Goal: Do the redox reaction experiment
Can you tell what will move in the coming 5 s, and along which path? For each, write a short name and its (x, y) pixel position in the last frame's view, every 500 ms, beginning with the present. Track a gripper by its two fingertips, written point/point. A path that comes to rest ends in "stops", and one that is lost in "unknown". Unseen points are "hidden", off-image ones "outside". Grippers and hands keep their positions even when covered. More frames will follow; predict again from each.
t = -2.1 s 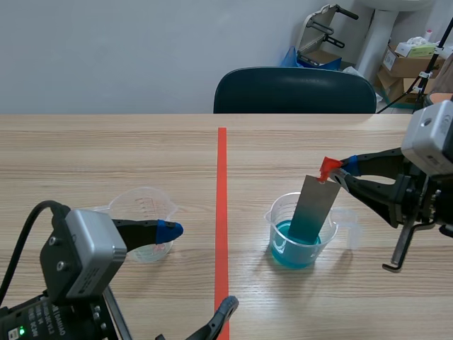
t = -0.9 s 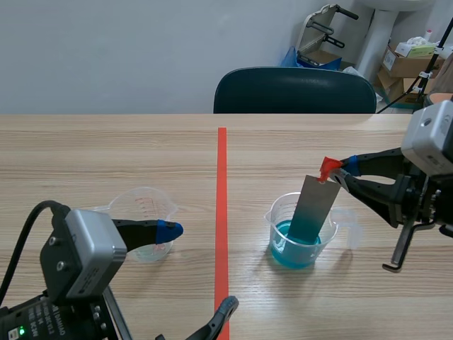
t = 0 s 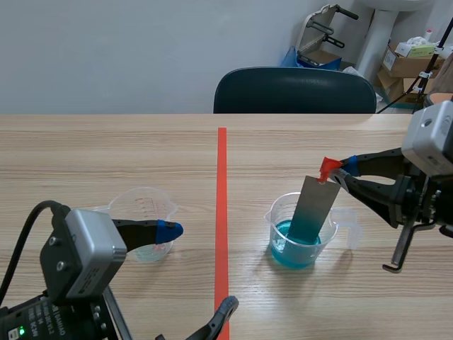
gray metal plate: (313, 210) (313, 210) (307, 210) (309, 198) (315, 181) (315, 168) (321, 152) (326, 153) stops
red plastic clip: (329, 167) (329, 167) (323, 167) (328, 145) (337, 119) (338, 96) (343, 73) (348, 72) stops
robot's right gripper: (338, 169)/(339, 168) (338, 169)/(338, 168) (332, 171)/(332, 170) (337, 151)/(337, 150) (346, 123)/(347, 122) (346, 106)/(346, 105) (355, 75)/(356, 74) (359, 73)/(359, 72) stops

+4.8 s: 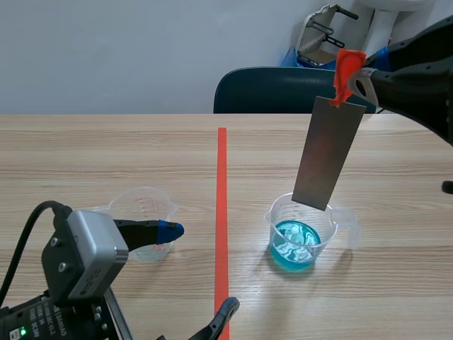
robot's left gripper: (180, 235)/(227, 295) (180, 235)/(227, 295) (180, 235)/(227, 295) (180, 235)/(227, 295) (180, 235)/(227, 295) (201, 250)/(219, 272) (245, 224)/(245, 224) (280, 210)/(280, 210) (282, 203)/(282, 203) (282, 203)/(282, 203) (257, 222)/(257, 222)

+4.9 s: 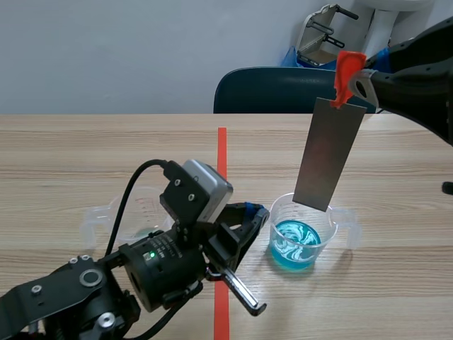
robot's left gripper: (262, 212)/(262, 212) (239, 259)/(239, 259) (211, 272)/(211, 272) (188, 243)/(232, 298) (185, 240)/(237, 303) stops

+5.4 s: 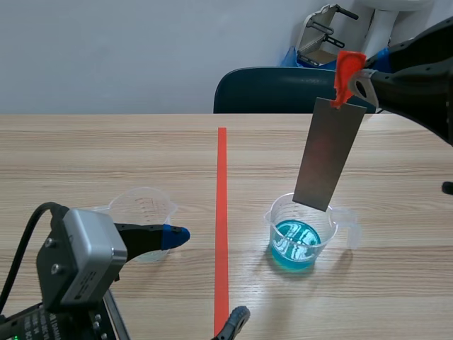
gray metal plate: (328, 154) (330, 157) (333, 162) (321, 181) (309, 208) stops
red plastic clip: (349, 75) (350, 81) (351, 93) (342, 117) (325, 160) (323, 166) stops
robot's right gripper: (360, 78)/(360, 76) (360, 78)/(360, 76) (366, 82)/(367, 81) (349, 121)/(350, 120) (333, 162)/(334, 161) (331, 167)/(331, 166) stops

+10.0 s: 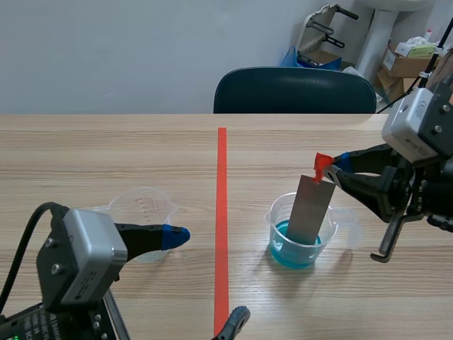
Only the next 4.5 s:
gray metal plate: (309, 210) (308, 211) (302, 202) (308, 179) (320, 169) (322, 164) (321, 160) stops
red plastic clip: (323, 166) (320, 167) (316, 152) (324, 125) (335, 108) (336, 102) (335, 97) stops
robot's right gripper: (331, 167)/(331, 166) (330, 167)/(331, 166) (324, 153)/(325, 151) (336, 119)/(337, 118) (345, 107)/(346, 106) (349, 96)/(350, 94) stops

